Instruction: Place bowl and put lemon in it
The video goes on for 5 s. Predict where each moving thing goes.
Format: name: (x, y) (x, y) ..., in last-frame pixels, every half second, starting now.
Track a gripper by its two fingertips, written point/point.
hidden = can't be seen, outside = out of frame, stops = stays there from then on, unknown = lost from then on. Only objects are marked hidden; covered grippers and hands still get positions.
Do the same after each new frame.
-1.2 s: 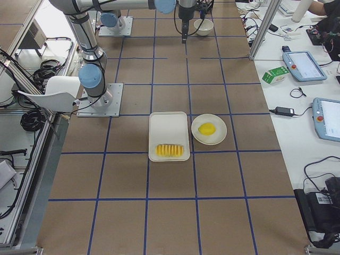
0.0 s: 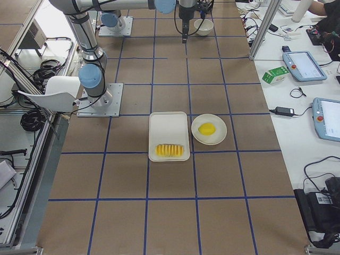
white bowl: (203, 27) (203, 27) (203, 27) (203, 27) (204, 27) (204, 27) (200, 34) (195, 44) hidden hidden (190, 52)
yellow lemon: (207, 129) (207, 129) (207, 129) (207, 129) (207, 129) (207, 129) (208, 127) (208, 115) (205, 88) (200, 64) (196, 43)
left gripper: (184, 43)/(185, 39) (189, 52)/(189, 47) (201, 85)/(201, 79) (214, 121)/(213, 113) (212, 127)/(211, 119) (210, 132)/(209, 124) (210, 133)/(209, 125) (210, 120)/(209, 112) (207, 92)/(206, 86) (201, 69)/(201, 63) (196, 47)/(196, 42)
right gripper: (202, 19)/(202, 16) (201, 20)/(202, 18) (201, 22)/(201, 20) (201, 25)/(201, 22) (202, 24)/(202, 22) (203, 24)/(203, 22) (199, 30)/(199, 29) (192, 42)/(192, 40) (189, 45)/(189, 43) (189, 37)/(189, 35) (189, 29)/(189, 27)

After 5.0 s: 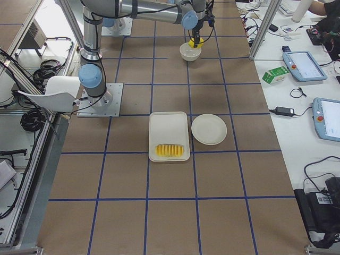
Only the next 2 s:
yellow lemon: (196, 43) (195, 47) (194, 51) (192, 52) (191, 52)
right gripper: (189, 30)/(189, 27) (191, 25)/(191, 23) (192, 22)/(192, 19) stops

